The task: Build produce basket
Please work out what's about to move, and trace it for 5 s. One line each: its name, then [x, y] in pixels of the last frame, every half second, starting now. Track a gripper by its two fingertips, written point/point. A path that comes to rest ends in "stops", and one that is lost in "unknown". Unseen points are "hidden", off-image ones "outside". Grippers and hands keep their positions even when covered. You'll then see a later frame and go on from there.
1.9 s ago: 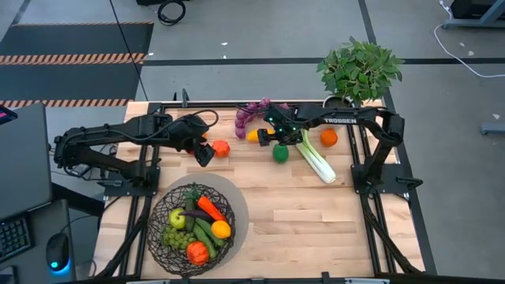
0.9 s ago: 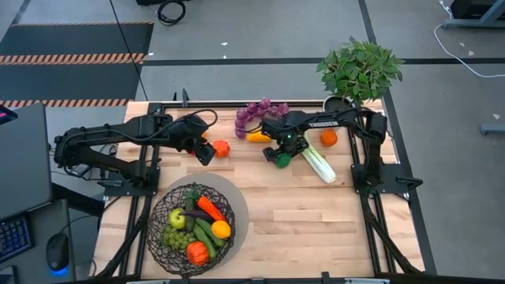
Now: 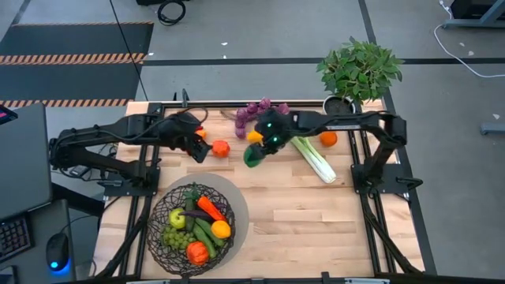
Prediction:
green avocado: [253, 155] [240, 155] [235, 171] [233, 166] [231, 161] [229, 155] [229, 157] [227, 155] [227, 156] [228, 159] [219, 171]
robot's left gripper: [203, 138]/[212, 147] [215, 122]/[223, 131] [221, 134]/[226, 147] [222, 142]/[224, 156] [220, 155]/[218, 173] [222, 144]/[224, 162] [229, 147]/[234, 169] [228, 149]/[234, 170] [231, 149]/[237, 170] [232, 148]/[238, 167] [222, 153]/[229, 169]
robot's right gripper: [249, 161]/[258, 157] [237, 160]/[242, 155] [233, 177]/[236, 172] [228, 178]/[233, 173] [227, 162]/[235, 161] [224, 158]/[230, 159] [224, 159]/[230, 160] [223, 155]/[227, 156] [224, 158]/[229, 158] [224, 163]/[230, 162] [228, 171]/[232, 169]

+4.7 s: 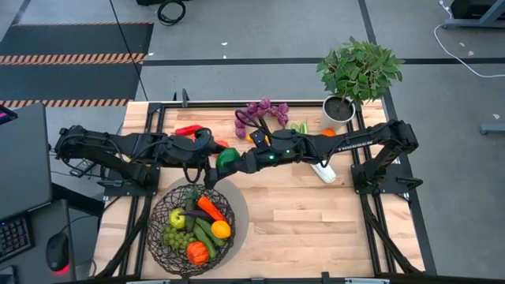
green avocado: [229, 160] [213, 178] [197, 197] [196, 209] [207, 202] [211, 199] [209, 206] [205, 215] [199, 226] [195, 232] [195, 232]
robot's left gripper: [231, 148]/[237, 168] [216, 168]/[221, 184] [195, 197]/[199, 215] [195, 207]/[199, 225] [211, 195]/[218, 210] [211, 195]/[219, 210] [211, 200]/[217, 216] [212, 197]/[219, 212] [218, 190]/[225, 205] [201, 173]/[210, 186] [197, 150]/[209, 160]
robot's right gripper: [225, 167]/[230, 165] [231, 174]/[235, 172] [233, 171]/[238, 169] [233, 171]/[238, 168] [231, 181]/[238, 175] [219, 201]/[226, 195] [213, 197]/[220, 192] [213, 208]/[220, 202] [216, 212]/[224, 205] [221, 201]/[228, 195] [229, 171]/[233, 163]

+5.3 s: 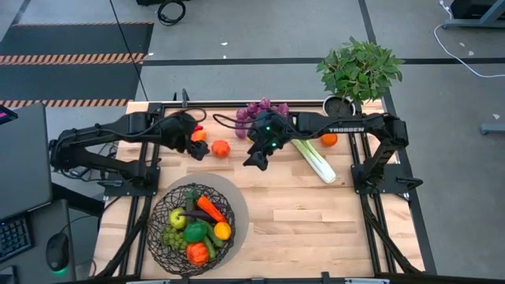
robot's left gripper: [196, 144]/[209, 151] [189, 131]/[202, 137] [184, 125]/[196, 132] [179, 123]/[187, 133] [175, 120]/[182, 131] [175, 127]/[180, 136] [175, 127]/[180, 136] [182, 130]/[188, 139] [181, 134]/[189, 140] [181, 130]/[187, 138] [179, 126]/[184, 138]
robot's right gripper: [244, 165]/[248, 154] [242, 150]/[247, 141] [236, 142]/[243, 136] [236, 150]/[243, 143] [236, 157]/[243, 150] [237, 161]/[244, 154] [238, 162]/[244, 154] [237, 162]/[244, 154] [238, 165]/[244, 158] stops

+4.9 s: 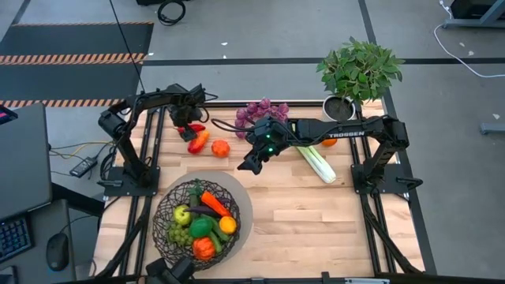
red chili pepper: [191, 129] [191, 129] [190, 131] [194, 129] [204, 123] [210, 152] [217, 182] [222, 205] stops
robot's left gripper: [178, 127]/[184, 138] [184, 122]/[187, 134] [184, 131]/[188, 143] [187, 134]/[187, 136] [196, 130]/[198, 132] [207, 166]/[209, 169] [203, 198]/[208, 203] [187, 175]/[198, 188] [194, 127]/[203, 139] [189, 131]/[197, 141] [192, 135]/[198, 146]
robot's right gripper: [239, 169]/[244, 160] [238, 169]/[245, 161] [238, 170]/[245, 162] [238, 166]/[245, 158] [240, 168]/[246, 159] [265, 145]/[272, 135] [279, 132]/[287, 121] [282, 127]/[290, 116] [273, 119]/[283, 110] stops

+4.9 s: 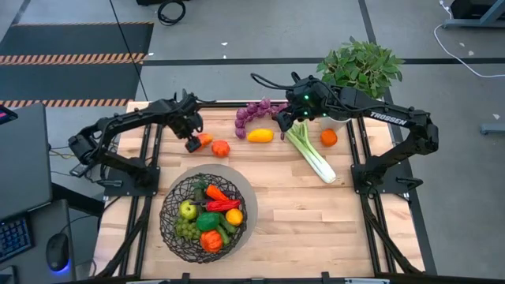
red-orange mango: [199, 142] [201, 142] [203, 141] [206, 130] [205, 145] [206, 182] [211, 194] [215, 205] [216, 207] [216, 207] [213, 211]
robot's left gripper: [191, 136]/[197, 146] [190, 142]/[197, 153] [193, 144]/[199, 153] [196, 135]/[203, 142] [195, 148]/[202, 158] [194, 188]/[200, 198] [197, 202]/[206, 214] [212, 172]/[221, 185] [224, 151]/[234, 163] [233, 164]/[242, 177] [230, 173]/[238, 187]
robot's right gripper: [273, 118]/[283, 111] [272, 119]/[283, 113] [272, 120]/[283, 113] [272, 120]/[282, 113] [273, 123]/[281, 113] [274, 131]/[280, 120] [280, 139]/[284, 127] [279, 137]/[284, 125] [279, 133]/[286, 122] stops

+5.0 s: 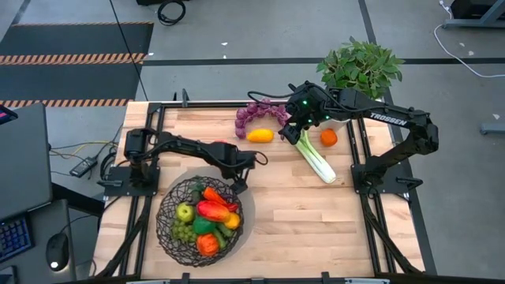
green avocado: [204, 224] [196, 233] [192, 236] stops
red chili pepper: [220, 208] [214, 217] [210, 220] stops
red-orange mango: [213, 211] [206, 220] [201, 224] stops
small orange pumpkin: [220, 148] [220, 148] [220, 148] hidden [220, 148] [220, 148] [221, 149] [224, 151] [229, 154] [236, 158] [253, 159]
black wire basket of produce: [200, 221] [192, 229] [188, 232] stops
round gray placemat: [208, 215] [202, 221] [199, 222] stops
robot's left gripper: [230, 173]/[238, 187] [225, 183]/[232, 197] [220, 185]/[227, 199] [223, 157]/[231, 172] [215, 131]/[226, 144] [214, 135]/[224, 146] [214, 142]/[225, 152] [218, 142]/[227, 153] [218, 140]/[227, 150] [216, 141]/[224, 149] [237, 148]/[245, 154]

